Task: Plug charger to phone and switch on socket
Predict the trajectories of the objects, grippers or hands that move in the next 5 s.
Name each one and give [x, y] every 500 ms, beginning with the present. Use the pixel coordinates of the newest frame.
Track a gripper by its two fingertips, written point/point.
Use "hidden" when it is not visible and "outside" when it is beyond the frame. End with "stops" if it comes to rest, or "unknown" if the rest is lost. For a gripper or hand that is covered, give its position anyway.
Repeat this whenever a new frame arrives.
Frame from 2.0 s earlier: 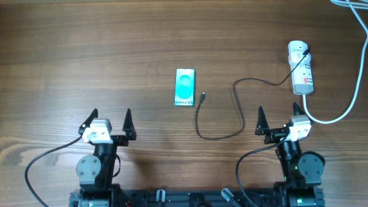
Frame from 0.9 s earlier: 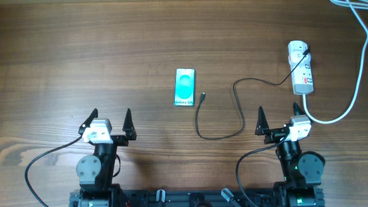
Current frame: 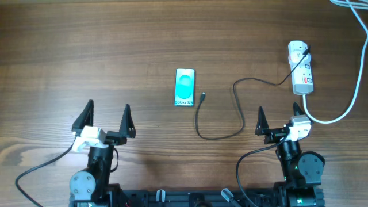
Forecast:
robot's left gripper: [92, 100]/[126, 104] [104, 75]/[137, 83] [129, 82]/[160, 84] [161, 89]/[192, 91] [168, 94]/[195, 93] [171, 77]/[197, 76] [173, 75]/[199, 74] [174, 81]/[199, 81] [171, 86]/[196, 86] stops

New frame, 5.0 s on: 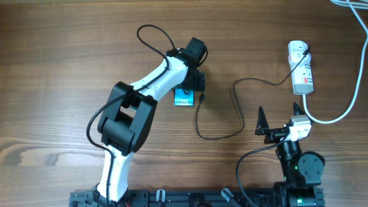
blue-screen smartphone: [185, 87] [185, 87] [184, 88] [196, 89] [191, 76] [177, 58] stops
robot's left gripper: [173, 86]/[198, 87] [172, 86]/[197, 87] [175, 87]/[193, 88] [178, 89]/[197, 89] [194, 80]/[203, 64] [176, 66]/[177, 42] stops
robot's right gripper: [261, 107]/[293, 103] [261, 107]/[293, 103] [261, 107]/[293, 103] [261, 107]/[293, 103] [261, 107]/[293, 103] [261, 107]/[293, 103] [261, 107]/[293, 103] [261, 107]/[293, 103] [261, 107]/[293, 103] [256, 108]/[283, 104] [244, 115]/[257, 108]

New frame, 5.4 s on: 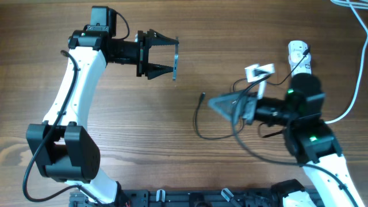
robot's left gripper: [175, 67]/[177, 44] [174, 68]/[177, 45] [174, 68]/[177, 45] [174, 68]/[177, 45] [174, 68]/[177, 45] [174, 68]/[177, 45] [174, 68]/[176, 44] [174, 72]/[177, 38] [174, 64]/[176, 47] [175, 60]/[176, 51] [175, 55]/[175, 55]
robot's right gripper: [211, 101]/[220, 96] [156, 76]/[193, 70] [163, 62]/[187, 61] [171, 58]/[184, 58] [171, 56]/[180, 56] [172, 56]/[178, 56] [174, 56]/[176, 56] [178, 53]/[179, 54] [186, 56]/[187, 57] [181, 56]/[182, 57] [177, 40]/[185, 69]

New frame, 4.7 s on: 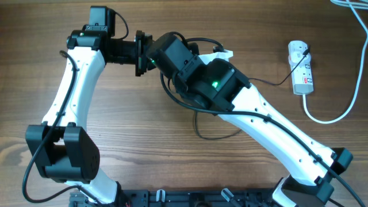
robot's left gripper: [175, 58]/[176, 52] [175, 55]/[175, 55] [161, 60]/[161, 59] [129, 71]/[129, 71] stops
robot's right gripper: [181, 56]/[181, 57] [173, 38]/[193, 68] [213, 82]/[249, 86] [189, 96]/[217, 98] [187, 91]/[212, 99] [190, 98]/[209, 105] [196, 100]/[209, 104] [196, 101]/[206, 105] [197, 101]/[205, 104] stops

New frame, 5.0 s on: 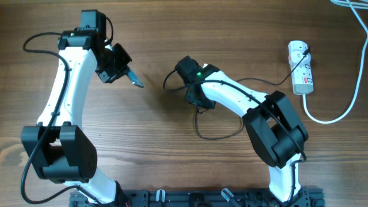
blue-screen smartphone: [131, 76] [131, 76] [131, 76] [131, 76] [131, 76] [144, 62] [159, 46] [167, 42] [171, 47] [174, 50] [177, 52]
black charger cable: [239, 103] [239, 103] [239, 103] [239, 103] [239, 103] [238, 104] [235, 106] [229, 106] [229, 102] stops
robot's left gripper: [128, 72]/[128, 71] [128, 72]/[128, 71] [128, 72]/[128, 71] [128, 72]/[128, 71] [128, 72]/[128, 71] [128, 72]/[128, 71] [161, 47]/[161, 47] [163, 45]/[163, 45] [172, 52]/[172, 52] [171, 54]/[171, 54] [175, 55]/[175, 55]
robot's right gripper: [199, 101]/[205, 102] [200, 102]/[204, 103] [201, 103]/[202, 103] [199, 102]/[203, 103] [199, 102]/[203, 103] [201, 101]/[201, 101] [184, 108]/[184, 108] [174, 107]/[175, 107] [173, 101]/[173, 101] [176, 97]/[176, 97] [179, 97]/[180, 97]

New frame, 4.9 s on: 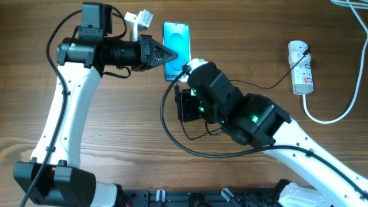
blue-screen smartphone: [177, 52] [177, 52] [176, 51] [174, 50] [171, 57] [166, 68] [178, 78] [181, 85] [183, 90] [183, 92] [184, 93]
black charger cable: [230, 101] [230, 101] [230, 100] [230, 100] [228, 102] [226, 105] [230, 108] [232, 110] stops
robot's left gripper: [175, 55]/[175, 55] [175, 55]/[175, 55] [175, 55]/[175, 55] [173, 54]/[173, 54] [173, 57]/[173, 57] [170, 79]/[170, 78] [185, 89]/[185, 89] [185, 89]/[187, 89] [180, 95]/[185, 94] [173, 99]/[183, 98] [141, 79]/[167, 72]
robot's right gripper: [177, 98]/[178, 98] [178, 96]/[179, 96] [178, 94]/[178, 94] [176, 92]/[177, 92] [173, 92]/[189, 87] [174, 102]/[206, 97] [172, 104]/[204, 101] [172, 104]/[204, 102] [176, 106]/[208, 104] [190, 106]/[223, 105] [240, 81]/[272, 88]

